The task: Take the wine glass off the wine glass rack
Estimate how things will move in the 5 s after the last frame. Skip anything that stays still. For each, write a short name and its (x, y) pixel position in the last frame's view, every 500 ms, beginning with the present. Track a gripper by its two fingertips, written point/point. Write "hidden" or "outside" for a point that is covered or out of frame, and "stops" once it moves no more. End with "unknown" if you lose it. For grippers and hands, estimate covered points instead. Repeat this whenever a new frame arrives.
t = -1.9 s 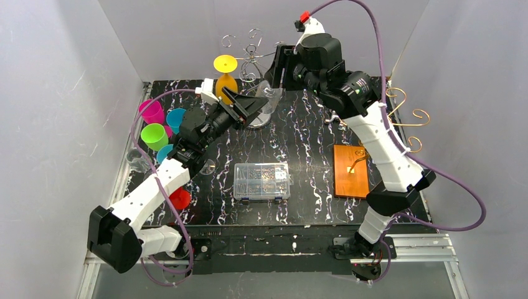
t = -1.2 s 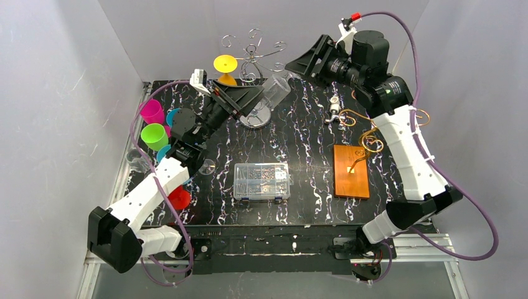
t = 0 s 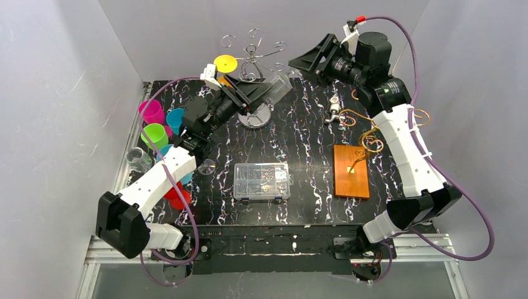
clear wine glass: (280, 85) (280, 85) (278, 87) (272, 97) (249, 113) (236, 130) (243, 139) (249, 145) (253, 147) stops
robot's left gripper: (269, 91)/(271, 84) (272, 87)/(272, 85) (273, 83)/(273, 83) (270, 96)/(270, 95) (247, 111)/(248, 110) (244, 133)/(246, 133) (252, 139)/(254, 139) (258, 143)/(259, 143) (260, 142)/(262, 142) stops
robot's right gripper: (291, 62)/(300, 71) (293, 63)/(300, 73) (291, 71)/(298, 80) (292, 69)/(306, 80) (298, 81)/(318, 89) (295, 83)/(318, 88) (305, 82)/(329, 87) (306, 82)/(331, 87) stops

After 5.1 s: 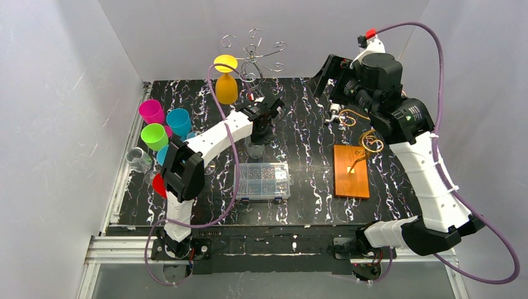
robot's left gripper: (262, 144)/(263, 144) (261, 144)/(264, 144) (261, 144)/(264, 143) (260, 142)/(265, 142) (260, 141)/(265, 140) (260, 139)/(266, 138) (259, 135)/(266, 134) (258, 134)/(265, 134) (254, 135)/(262, 134) (251, 138)/(259, 138) (248, 142)/(257, 144)

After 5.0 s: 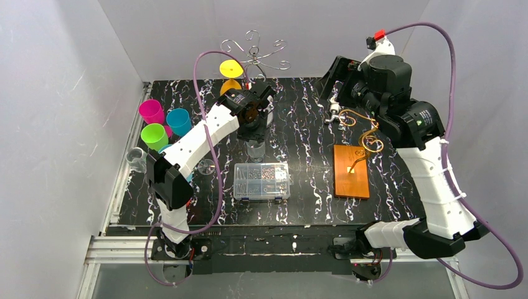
robot's left gripper: (249, 141)/(258, 142) (244, 144)/(255, 146) (244, 142)/(255, 146) (240, 144)/(252, 148) (236, 138)/(250, 143) (229, 120)/(247, 123) (210, 85)/(240, 83) (217, 74)/(246, 76) (217, 63)/(246, 67) stops
robot's right gripper: (317, 84)/(343, 89) (317, 85)/(344, 89) (317, 85)/(344, 89) (316, 85)/(343, 88) (315, 86)/(343, 89) (313, 87)/(340, 89) (312, 89)/(339, 92) (311, 94)/(338, 96) stops

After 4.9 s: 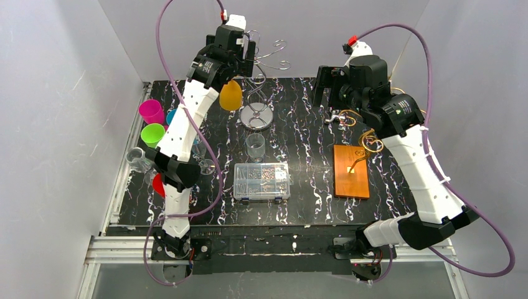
orange wine glass: (231, 87) (231, 87) (231, 87) (232, 85) (231, 83) (229, 83) (227, 81) (226, 78) (229, 75) (237, 77) (243, 83)
robot's left gripper: (218, 62)/(243, 66) (219, 64)/(243, 67) (220, 64)/(242, 67) (221, 63)/(243, 66) (220, 60)/(242, 62) (217, 61)/(239, 63) (214, 59)/(236, 61) (211, 56)/(234, 58) (220, 53)/(242, 55) (228, 57)/(250, 59) (229, 63)/(251, 65)

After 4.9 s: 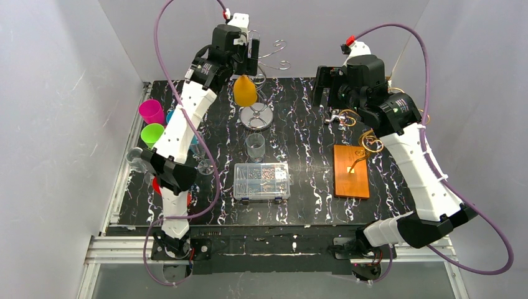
orange wine glass: (243, 83) (238, 87) (234, 108) (232, 112) (230, 102) (231, 99) (233, 95) (248, 96) (275, 105) (297, 125) (291, 135)
robot's left gripper: (231, 61)/(253, 64) (224, 63)/(247, 65) (215, 76)/(239, 76) (209, 89)/(233, 86) (201, 89)/(219, 78) (201, 86)/(212, 70) (201, 86)/(207, 67) (204, 89)/(208, 73) (199, 94)/(210, 74) (208, 109)/(230, 98) (211, 121)/(236, 114)
robot's right gripper: (312, 94)/(339, 94) (307, 96)/(333, 96) (292, 98)/(316, 100) (267, 113)/(289, 116) (254, 111)/(273, 118) (249, 99)/(262, 110) (247, 97)/(253, 104) (247, 95)/(247, 95) (257, 91)/(257, 91) (283, 113)/(283, 113) (284, 130)/(284, 130)

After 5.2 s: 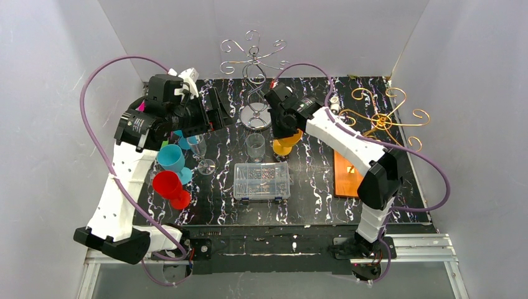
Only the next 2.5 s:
robot's left gripper: (209, 128)/(234, 122) (209, 130)/(234, 124) (209, 130)/(234, 124) (215, 131)/(240, 126) stops
robot's right gripper: (279, 137)/(279, 137) (278, 143)/(279, 142) (272, 142)/(285, 139) (265, 133)/(288, 129) (266, 111)/(291, 108) (273, 95)/(298, 93)

